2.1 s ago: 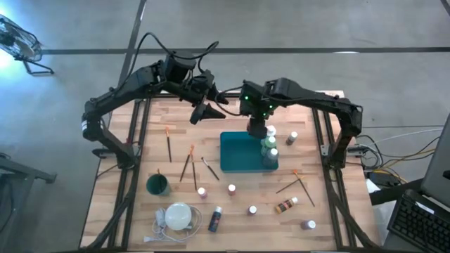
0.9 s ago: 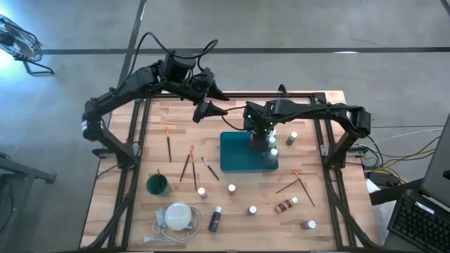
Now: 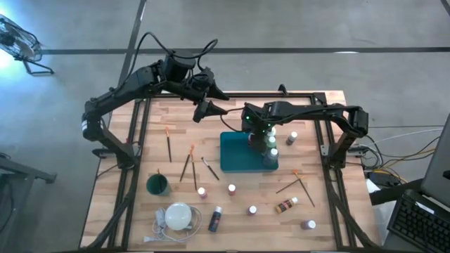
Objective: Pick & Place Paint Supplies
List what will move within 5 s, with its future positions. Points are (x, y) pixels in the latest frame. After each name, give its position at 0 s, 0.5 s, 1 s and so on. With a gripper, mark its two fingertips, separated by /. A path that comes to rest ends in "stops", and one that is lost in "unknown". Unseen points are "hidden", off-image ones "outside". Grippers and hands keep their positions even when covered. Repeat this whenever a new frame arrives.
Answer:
robot's left gripper: (228, 100)/(227, 113) (228, 100)/(227, 113) (228, 100)/(227, 113) (228, 100)/(227, 113) (228, 101)/(227, 114) (227, 101)/(227, 114) (227, 104)/(227, 117) (227, 108)/(227, 120) (224, 117)/(227, 126) (230, 116)/(227, 127) (230, 110)/(226, 121)
robot's right gripper: (251, 139)/(251, 135) (250, 138)/(250, 133) (250, 140)/(250, 135) (250, 140)/(250, 134) (250, 140)/(250, 130) (256, 126)/(258, 117) (290, 118)/(295, 113) (300, 132)/(307, 127) (294, 138)/(302, 132) (290, 135)/(298, 130) (289, 137)/(297, 131)

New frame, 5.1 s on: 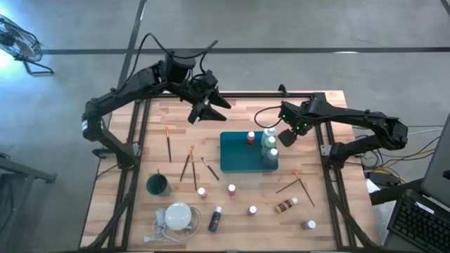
dark gray paint bottle: hidden hidden hidden hidden hidden hidden hidden hidden (263, 101) (255, 114) (247, 127)
robot's left gripper: (230, 108)/(226, 120) (229, 105)/(224, 117) (229, 105)/(224, 117) (229, 105)/(224, 117) (229, 105)/(224, 117) (229, 105)/(224, 117) (229, 105)/(224, 117) (227, 103)/(222, 115) (226, 101)/(221, 113) (223, 100)/(217, 113) (222, 101)/(216, 114)
robot's right gripper: (289, 137)/(297, 132) (291, 139)/(297, 135) (289, 140)/(295, 135) (288, 138)/(294, 134) (289, 137)/(294, 134) (291, 138)/(295, 136) (289, 119)/(293, 116) (285, 95)/(288, 91) (267, 105)/(269, 100) (262, 128)/(263, 123) (250, 139)/(250, 134)

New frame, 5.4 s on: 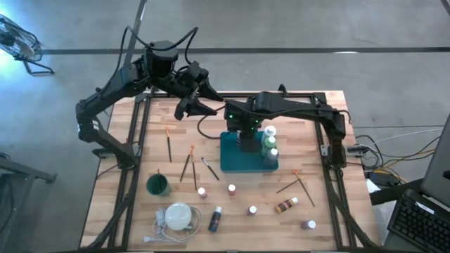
dark gray paint bottle: (240, 137) (244, 139) (248, 141) (251, 143) (253, 145) stops
robot's right gripper: (243, 137)/(243, 132) (244, 135)/(244, 130) (254, 142)/(254, 137) (253, 145)/(254, 140) (256, 147)/(256, 142) (254, 146)/(254, 142) (256, 148)/(256, 142) (254, 147)/(253, 138) (255, 137)/(255, 128) (276, 142)/(277, 135) (303, 162)/(303, 158)

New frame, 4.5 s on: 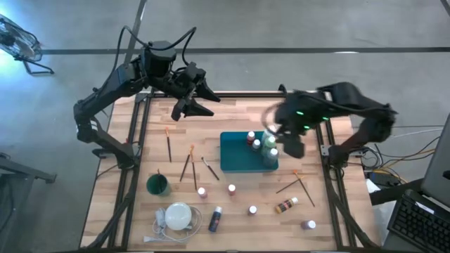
thin paintbrush: (290, 184) (290, 184) (290, 184) (290, 184) (290, 184) (290, 184) (290, 184) (289, 181) (287, 177) (283, 180) (279, 174)
robot's left gripper: (219, 101)/(213, 115) (220, 101)/(214, 116) (209, 100)/(205, 116) (186, 110)/(185, 127) (173, 117)/(173, 133) (167, 118)/(168, 134) (166, 118)/(166, 134) (166, 118)/(166, 134) (165, 117)/(166, 132) (165, 116)/(165, 128) (159, 106)/(154, 116)
robot's right gripper: (276, 142)/(277, 135) (303, 162)/(303, 158) (314, 175)/(313, 169) (312, 178)/(310, 169) (309, 178)/(308, 171) (306, 180)/(306, 171) (305, 181)/(305, 174) (306, 179)/(306, 176) (306, 179)/(306, 179) (307, 181)/(307, 181) (300, 178)/(300, 178)

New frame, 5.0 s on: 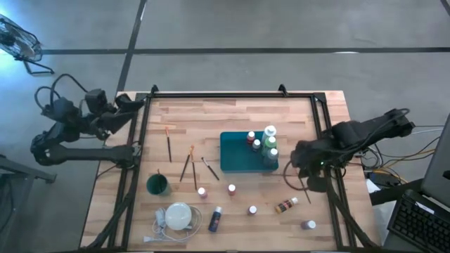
thin paintbrush: (279, 174) (272, 175) (255, 177) (248, 171) (242, 160) (239, 162) (241, 150) (236, 148) (233, 148) (232, 150) (232, 152)
robot's left gripper: (159, 106)/(154, 116) (197, 116)/(186, 130) (225, 133)/(222, 145) (233, 146)/(230, 156) (244, 151)/(246, 154) (249, 144)/(252, 142) (250, 140)/(253, 137) stops
robot's right gripper: (300, 178)/(300, 178) (299, 175)/(299, 175) (283, 176)/(283, 176) (272, 167)/(272, 167) (262, 151)/(262, 151) (261, 151)/(261, 151) (262, 137)/(262, 137) (262, 128)/(262, 128) (258, 129)/(258, 129) stops

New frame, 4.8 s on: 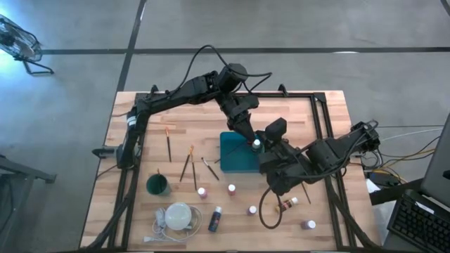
thin paintbrush: (231, 153) (234, 151) (236, 150) (235, 144) (228, 131) (221, 118) (194, 116) (172, 128) (167, 141) (167, 153) (167, 166)
robot's left gripper: (252, 142)/(254, 140) (253, 141)/(254, 140) (254, 141)/(254, 140) (254, 140)/(254, 140) (254, 140)/(254, 140) (240, 111)/(240, 111) (191, 98)/(191, 98) (172, 118)/(172, 119) (167, 132)/(167, 132) (167, 140)/(167, 141) (168, 149)/(168, 150)
robot's right gripper: (257, 131)/(257, 131) (257, 131)/(257, 131) (256, 131)/(256, 131) (257, 131)/(257, 131) (266, 135)/(267, 130) (286, 134)/(291, 126) (302, 122)/(306, 119) (308, 116)/(309, 115) (326, 103)/(326, 103) (341, 97)/(341, 97) (347, 96)/(347, 96)

